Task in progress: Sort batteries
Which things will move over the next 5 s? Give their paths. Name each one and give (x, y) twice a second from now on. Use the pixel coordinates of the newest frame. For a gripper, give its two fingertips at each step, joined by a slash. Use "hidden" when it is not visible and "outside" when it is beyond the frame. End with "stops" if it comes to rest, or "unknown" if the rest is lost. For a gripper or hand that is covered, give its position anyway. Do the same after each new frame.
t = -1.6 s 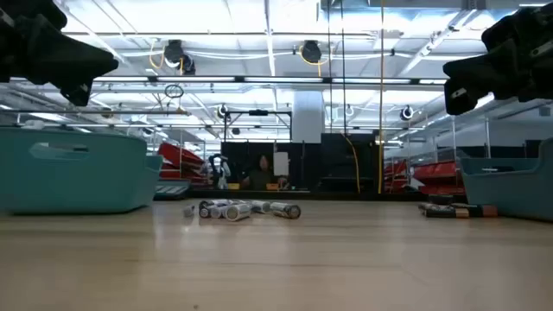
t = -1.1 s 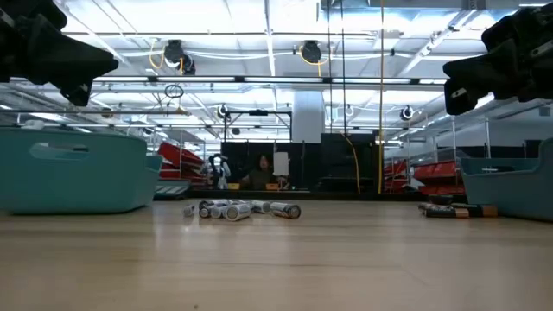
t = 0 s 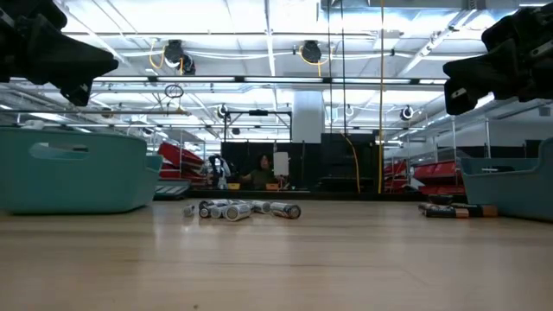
robot's left gripper: (116, 64)/(111, 58) (116, 64)/(111, 58) (116, 64)/(111, 58) (116, 64)/(111, 58) (120, 57)/(115, 49) (118, 50)/(113, 41) (120, 53)/(116, 45) (120, 46)/(116, 37) (125, 49)/(122, 41) (123, 17)/(121, 10) (158, 9)/outside
robot's right gripper: (445, 66)/(445, 66) (445, 66)/(445, 66) (445, 67)/(445, 67) (438, 63)/(438, 63) (430, 48)/(430, 48) (431, 46)/(431, 46) (429, 35)/(429, 35) (396, 12)/(395, 13) (379, 61)/(378, 62) (393, 100)/(386, 104) (456, 138)/(433, 143)

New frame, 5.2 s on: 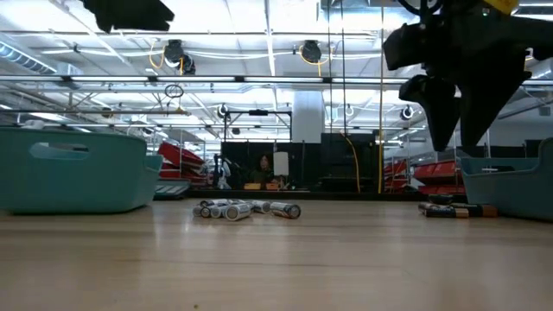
black and copper battery: (447, 213) (447, 213) (446, 212) (444, 212) (442, 212) (444, 212) (446, 189) (477, 126) hidden hidden hidden
robot's left gripper: (172, 29)/(176, 18) (193, 57)/(200, 49) (198, 58)/(206, 51) (198, 59)/(205, 51) (198, 60)/(205, 53) (197, 61)/(204, 54) (197, 61)/(204, 54) (196, 64)/(204, 55) (197, 65)/(203, 55) (200, 66)/(207, 57) (199, 68)/(205, 60)
robot's right gripper: (463, 148)/(438, 150) (476, 195)/(444, 189) (457, 210)/(436, 203) (452, 210)/(435, 205) (441, 196)/(425, 192) (448, 220)/(434, 216) (451, 218)/(449, 218) (477, 128)/(477, 128) outside/(535, 131) (461, 144)/(441, 141) (438, 184)/(414, 179)

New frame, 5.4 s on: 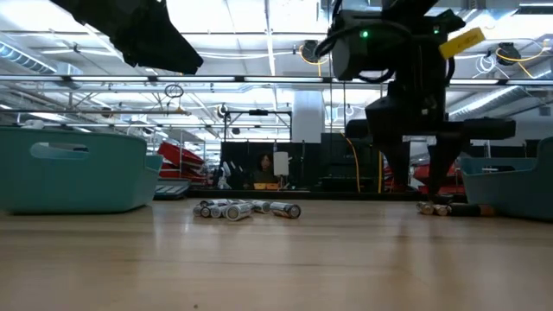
black and copper battery: (433, 208) (433, 208) (432, 208) (434, 174) (439, 124) hidden hidden hidden hidden hidden hidden
black and copper battery: (472, 210) (472, 210) (484, 211) (488, 212) (487, 212) (487, 212) (487, 212) (487, 212) (488, 212) (485, 211) (482, 211)
black and copper battery: (451, 208) (451, 208) (465, 209) (472, 209) stops
small black and copper battery: (450, 210) (450, 210) (458, 210) (463, 211) (463, 211) (463, 211) (463, 211) (463, 211) (459, 211) (453, 211) (452, 211)
robot's right gripper: (430, 196)/(405, 191) (432, 201)/(411, 197) (433, 215)/(415, 211) (403, 189)/(401, 188) (505, 115)/(501, 116) (540, 120)/(521, 124) (491, 161)/(469, 160) (493, 193)/(472, 191) (497, 209)/(477, 205) (488, 209)/(470, 205) (491, 218)/(473, 213)

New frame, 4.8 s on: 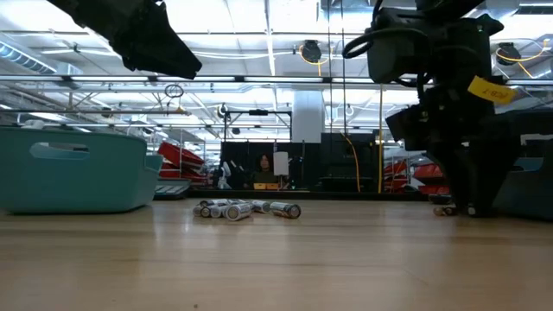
black and copper battery: (479, 211) (487, 212) (464, 161) (516, 145) hidden hidden hidden hidden hidden hidden hidden
black and copper battery: (470, 209) (472, 209) (473, 209) (473, 209) (473, 209) (473, 209) (478, 209) (493, 162) (520, 127) hidden hidden
small black and copper battery: (441, 211) (441, 211) (441, 211) (441, 211) (441, 211) (441, 211) (441, 211) (421, 209) (403, 208) (393, 207) (398, 207)
small black and copper battery: (452, 211) (452, 211) (452, 211) (452, 211) (452, 211) (452, 211) (452, 211) (437, 209) (422, 208) stops
robot's right gripper: (479, 210)/(462, 206) (497, 225)/(483, 222) (450, 174)/(447, 174) (515, 135)/(509, 135) (497, 125)/(474, 126) (474, 175)/(454, 172) (493, 216)/(473, 211) (464, 193)/(461, 193) (515, 130)/(512, 130) (473, 112)/(457, 114) (405, 164)/(392, 159)

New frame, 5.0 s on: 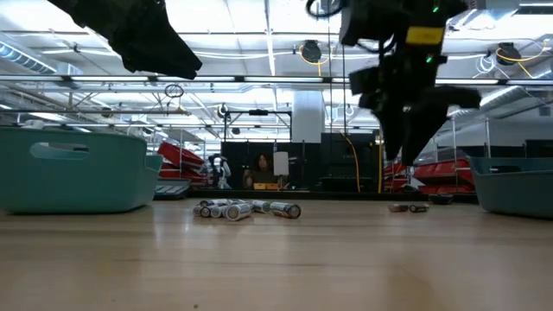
small black and copper battery: (398, 207) (405, 208) (409, 196) (439, 138) hidden hidden hidden hidden hidden hidden hidden
small black and copper battery: (419, 208) (419, 208) (435, 210) (526, 217) (544, 218) (543, 218) (543, 218) (550, 219) (510, 123) hidden hidden
robot's left gripper: (197, 76)/(202, 66) (194, 79)/(199, 71) (194, 80)/(198, 72) (192, 82)/(197, 75) (193, 81)/(198, 74) (193, 81)/(198, 72) (193, 81)/(198, 73) (192, 82)/(198, 73) (191, 84)/(195, 74) (210, 92)/(215, 80) (254, 137)/(255, 131)
robot's right gripper: (405, 164)/(392, 159) (407, 201)/(392, 197) (400, 212)/(392, 210) (407, 145)/(406, 144) (522, 123)/(512, 125) (525, 142)/(498, 143) outside/(522, 194) outside/(548, 228) (508, 122)/(507, 122) outside (429, 81)/(423, 83)

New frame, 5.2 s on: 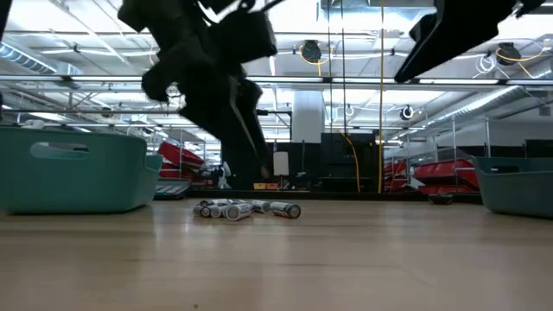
silver and black battery: (285, 210) (289, 210) (276, 191) (238, 143) hidden hidden hidden hidden hidden hidden hidden
silver and black battery: (239, 212) (239, 212) (239, 212) (239, 212) (239, 212) (239, 212) (239, 212) (237, 212) (232, 211) (226, 210) (226, 210)
small silver battery: (198, 211) (198, 211) (198, 211) (198, 211) (198, 211) (198, 211) (198, 211) (197, 210) (176, 209) (147, 208) (141, 208)
small silver and black battery: (208, 211) (208, 211) (208, 211) (208, 211) (208, 211) (208, 211) (208, 211) (207, 211) (190, 210) (169, 209) (167, 209)
small silver battery: (219, 211) (219, 211) (219, 211) (219, 211) (219, 211) (219, 211) (219, 211) (218, 211) (203, 210) (185, 208) (184, 208)
robot's left gripper: (266, 155)/(254, 159) (287, 192)/(271, 202) (282, 230)/(276, 234) (235, 141)/(232, 143) (104, 143)/(94, 144) (170, 124)/(165, 131) (226, 154)/(217, 152) (257, 176)/(252, 180) (236, 203)/(237, 210) (223, 212)/(218, 223) (224, 202)/(218, 213)
robot's right gripper: (406, 78)/(398, 82) (403, 129)/(396, 128) (395, 127)/(396, 128) (377, 136)/(384, 135) (378, 151)/(386, 148) (375, 150)/(382, 145) (388, 163)/(394, 157) (392, 172)/(399, 167) stops

